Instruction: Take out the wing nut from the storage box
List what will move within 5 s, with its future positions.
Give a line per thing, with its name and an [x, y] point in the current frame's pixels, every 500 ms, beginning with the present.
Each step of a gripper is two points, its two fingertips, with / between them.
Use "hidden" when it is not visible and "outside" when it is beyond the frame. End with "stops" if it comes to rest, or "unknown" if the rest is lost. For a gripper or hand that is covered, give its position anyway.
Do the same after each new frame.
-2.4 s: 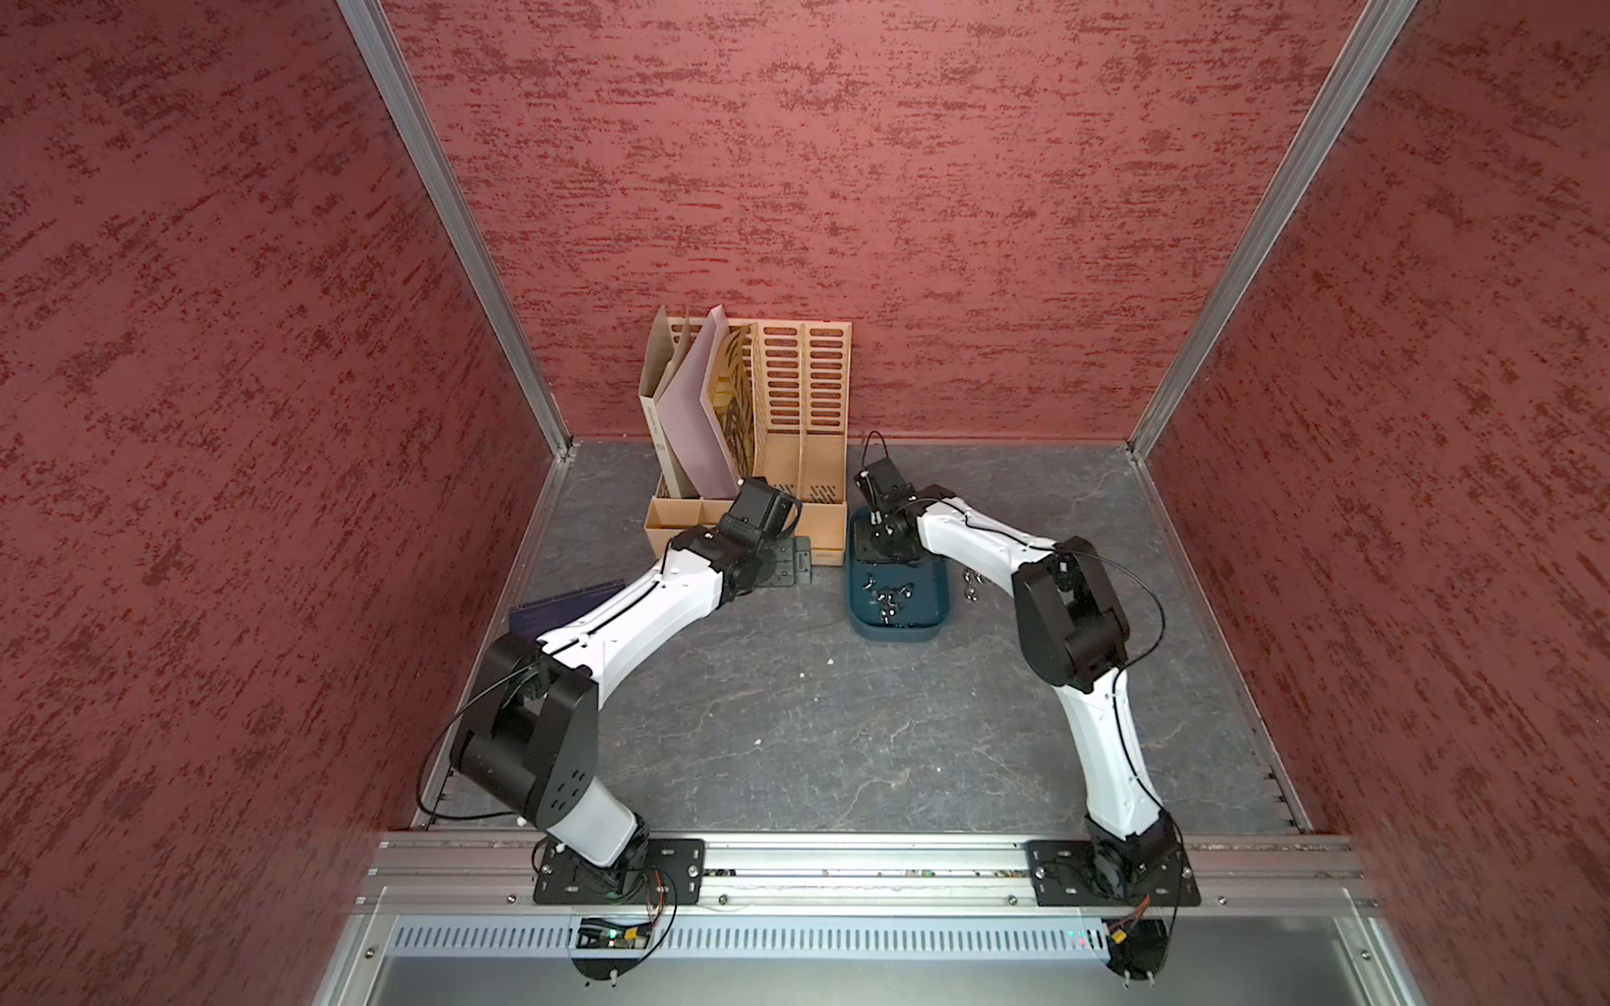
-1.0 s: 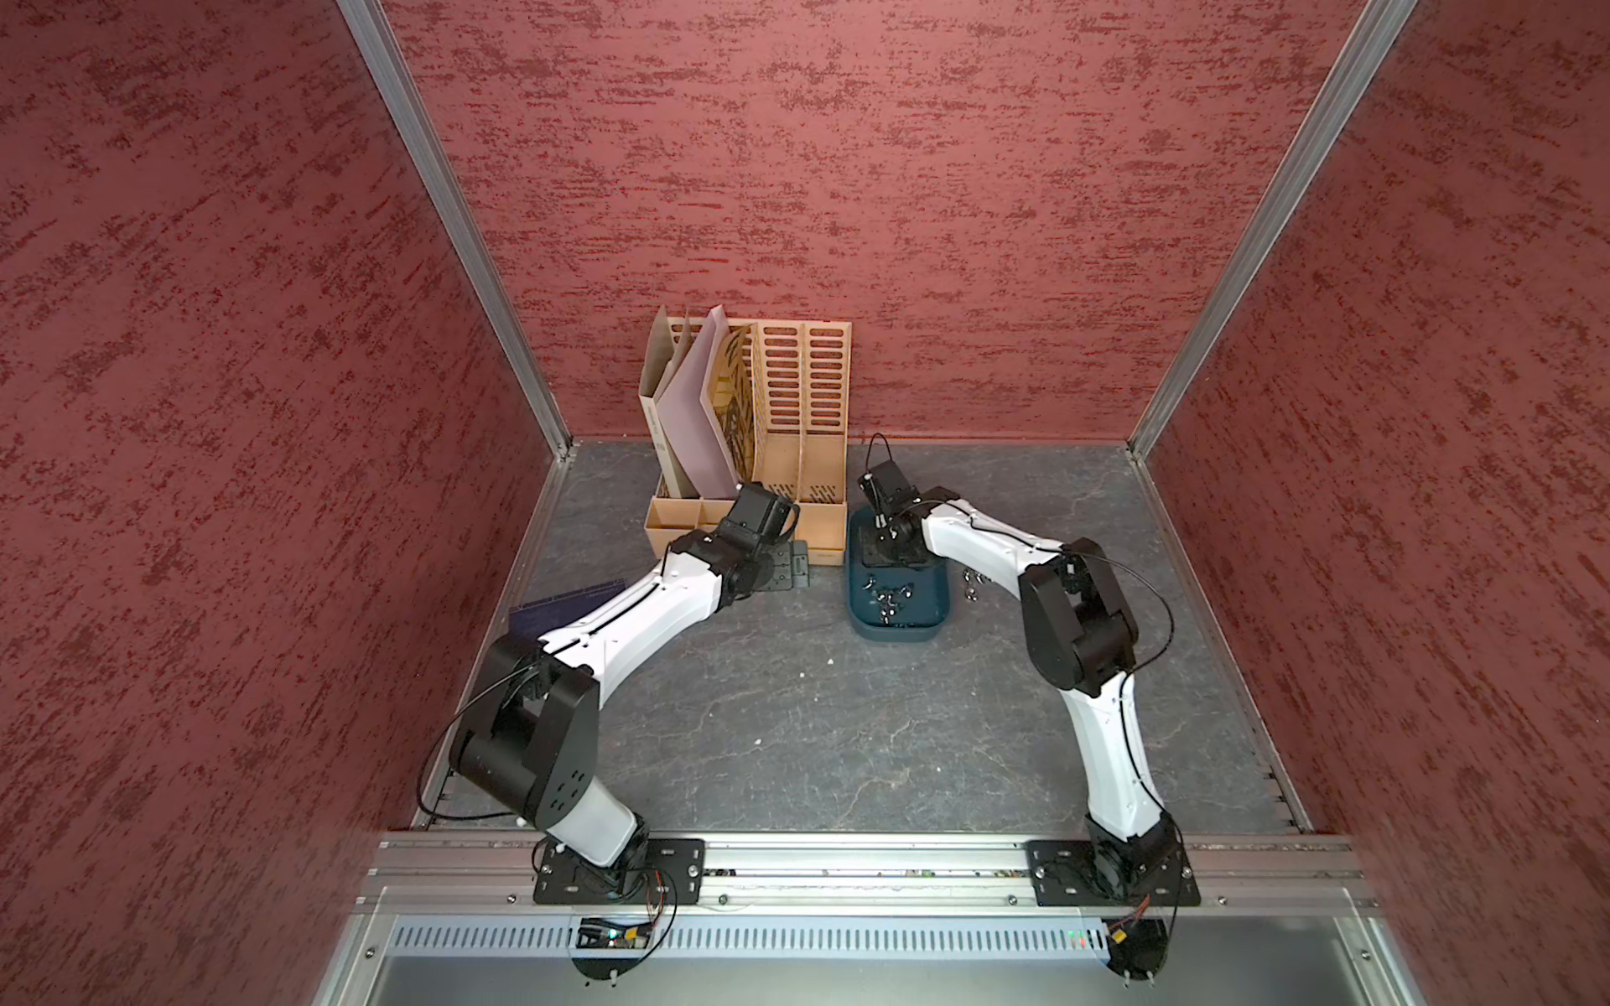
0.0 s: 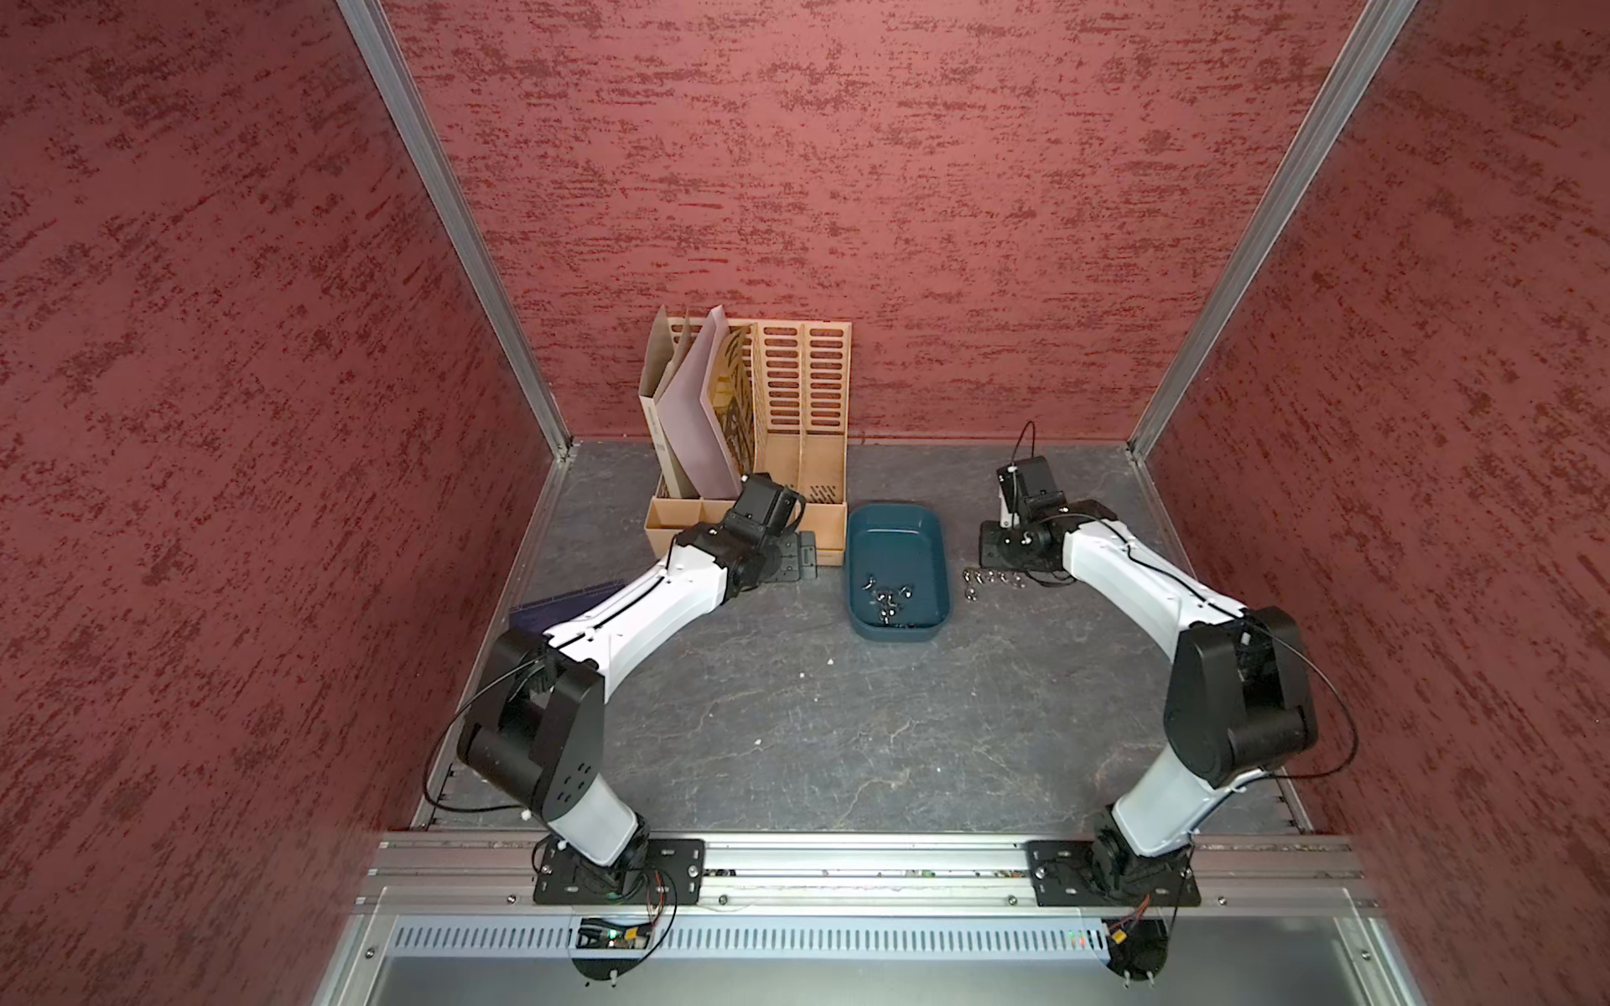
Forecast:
robot's right gripper: [994, 553]/[996, 554] [990, 582]/[992, 582] [986, 589]/[989, 589] [984, 594]/[989, 595] [983, 589]/[996, 590] [921, 532]/[936, 530] [896, 584]/[910, 581] [901, 591]/[916, 589] [897, 580]/[914, 579] stops

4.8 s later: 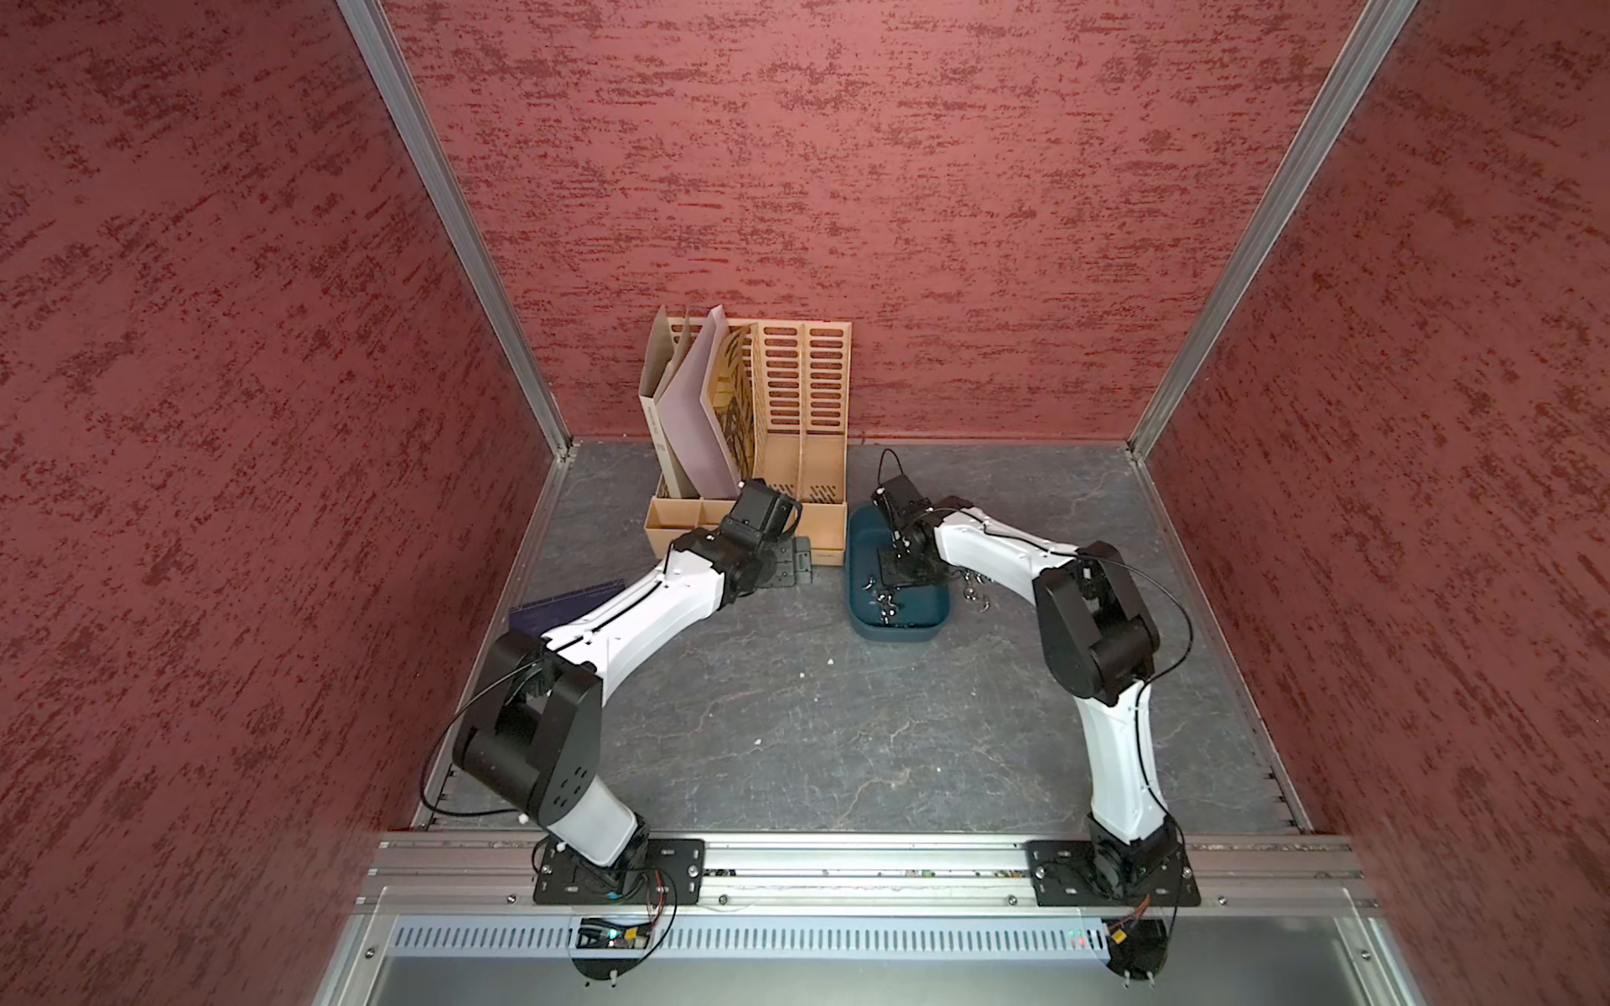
robot's right gripper: [902, 577]/[908, 576] [906, 562]/[910, 562] [971, 545]/[976, 545] [1013, 587]/[1017, 587] [1003, 596]/[1008, 596] [1001, 600]/[1005, 600] [996, 599]/[1008, 599] [995, 581]/[1010, 582] [934, 543]/[950, 542] [885, 587]/[900, 583] [882, 594]/[897, 590]

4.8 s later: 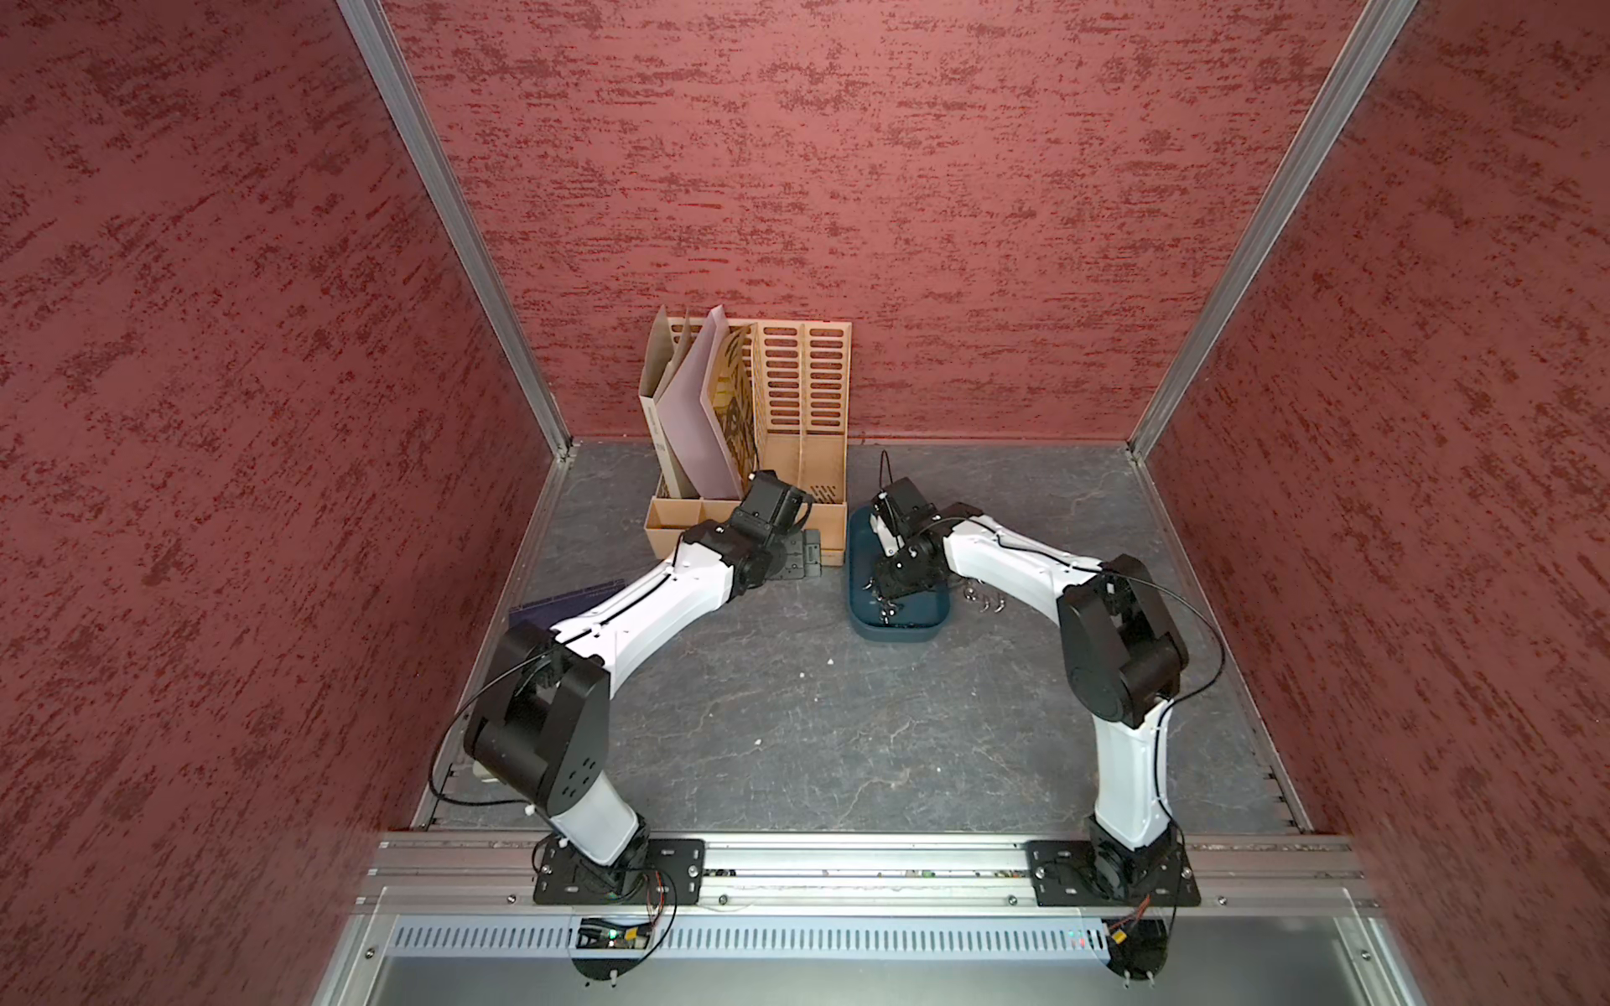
robot's right gripper: [881, 588]/[897, 584] [888, 599]/[897, 596] [888, 580]/[892, 579] [897, 564]/[902, 563] [943, 543]/[948, 543] [1001, 578]/[1006, 578] [1013, 593]/[1018, 593] stops

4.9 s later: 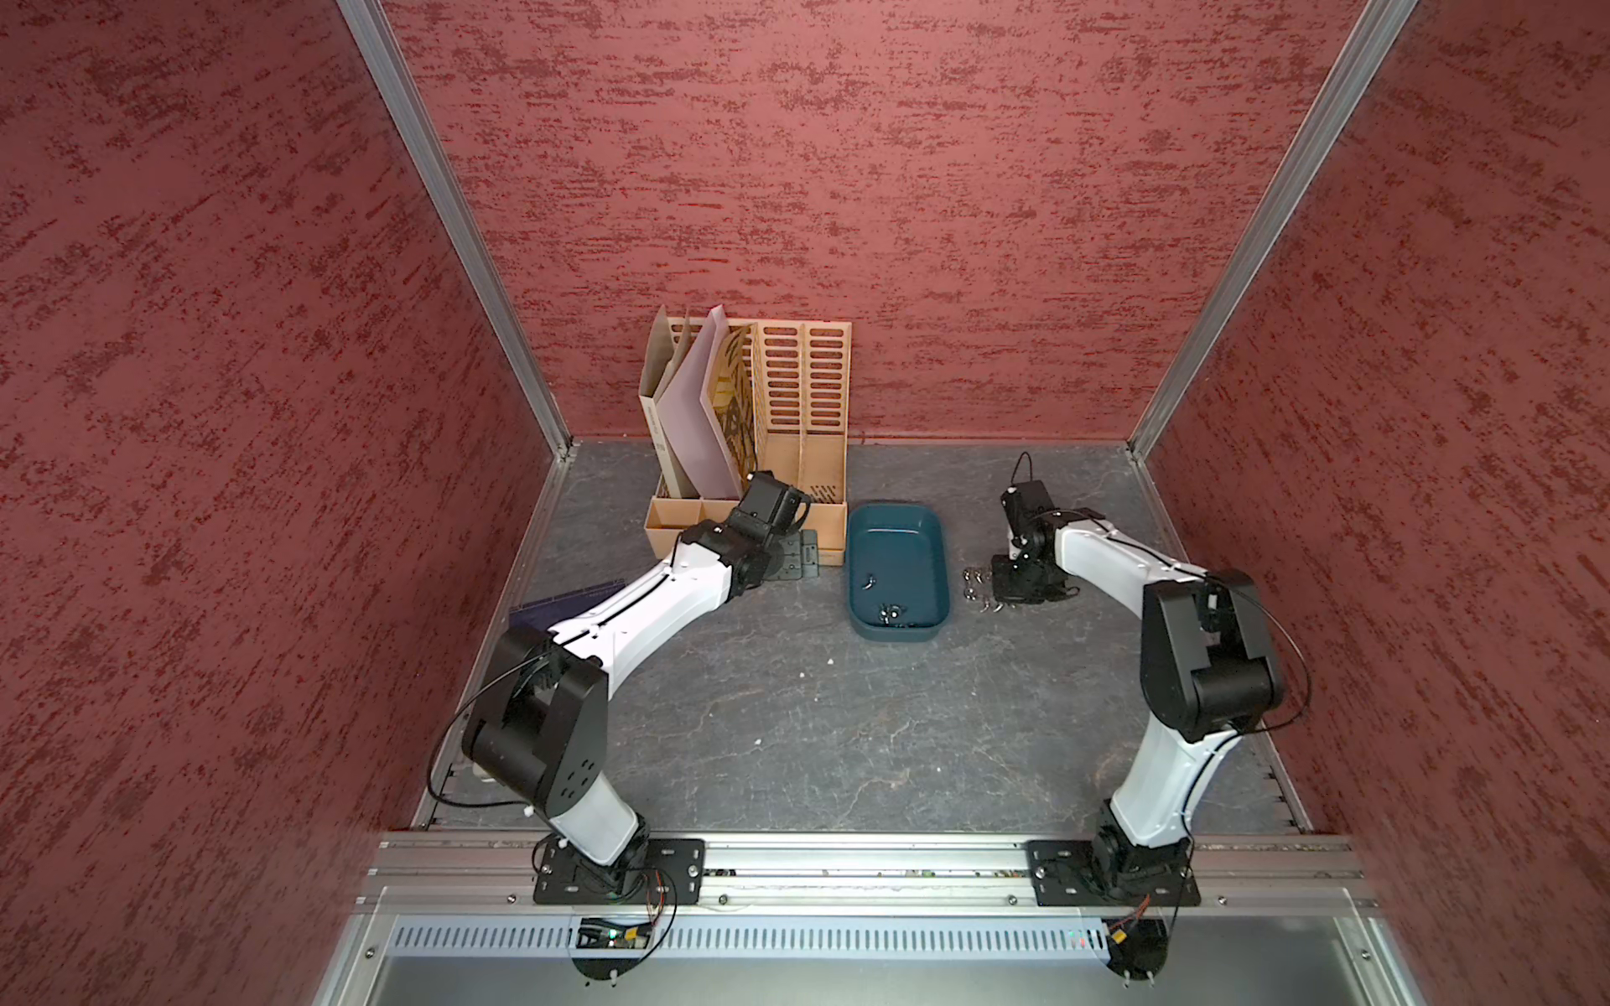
robot's right gripper: [1014, 596]/[1017, 596] [1011, 595]/[1021, 596] [1008, 602]/[1018, 602] [1009, 600]/[1014, 601] [1004, 581]/[1009, 581] [899, 553]/[903, 553] [890, 571]/[899, 569] [870, 565]/[882, 563] [867, 584]/[881, 582] [872, 581]/[876, 580] [884, 555]/[888, 555]

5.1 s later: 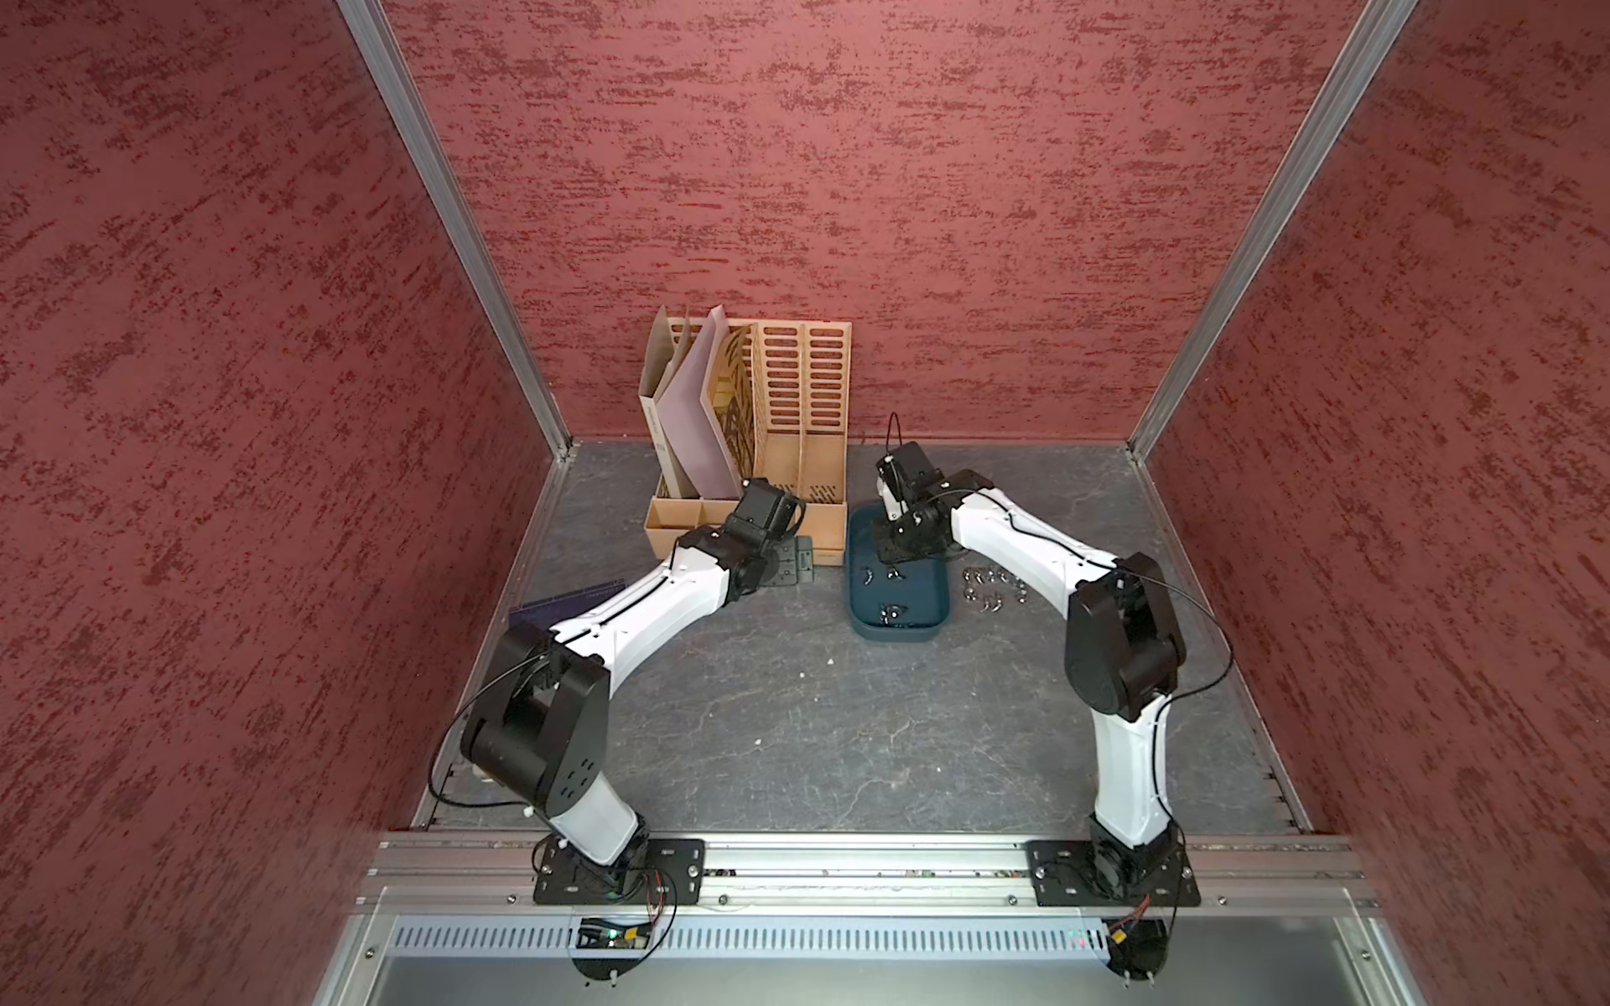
silver wing nut: [868, 573] hidden hidden hidden hidden hidden hidden hidden hidden hidden [1011, 604]
robot's right gripper: [886, 551]/[895, 550] [871, 575]/[884, 573] [863, 568]/[877, 566] [866, 572]/[873, 571] [870, 570]/[873, 569] [904, 547]/[907, 547] [993, 576]/[997, 576] [1008, 588]/[1012, 588] [1014, 596]/[1018, 596] stops

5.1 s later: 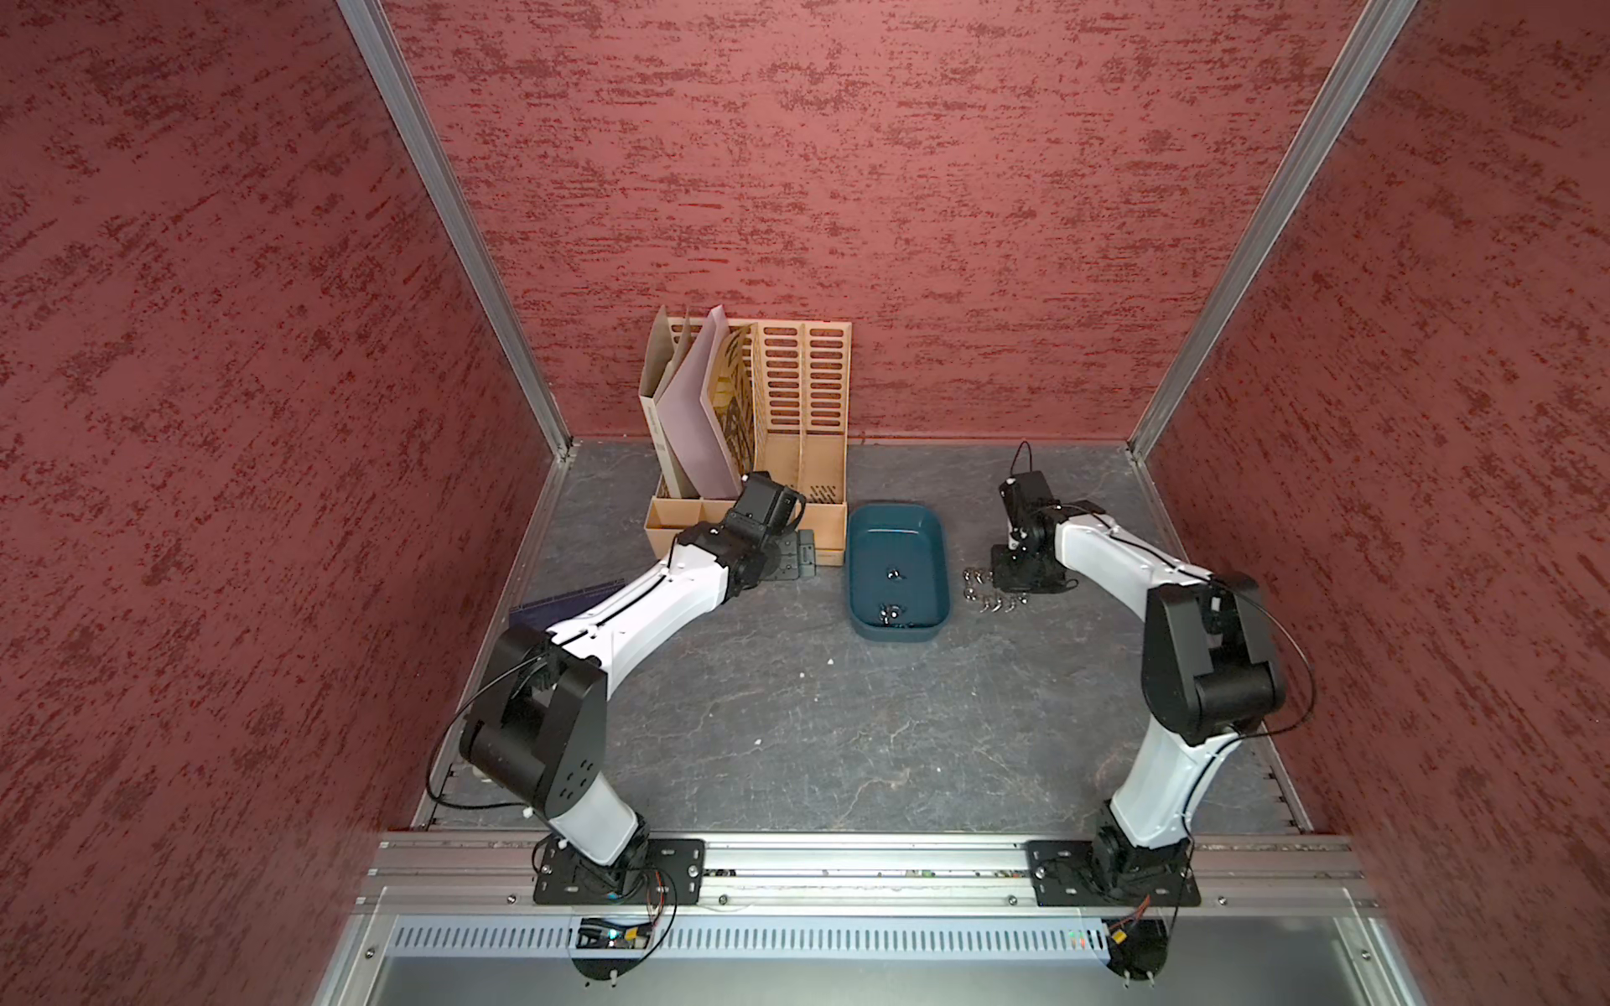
silver wing nut: [893, 573] [893, 573] hidden hidden hidden hidden hidden hidden hidden hidden [974, 614]
robot's right gripper: [1007, 584]/[1021, 585] [907, 547]/[922, 544] [887, 569]/[902, 565] [890, 574]/[905, 570] [891, 569]/[896, 568] [895, 568]/[899, 567] [950, 549]/[954, 548] [973, 593]/[977, 593] [972, 611]/[976, 611] [969, 613]/[977, 612] [971, 594]/[984, 593]

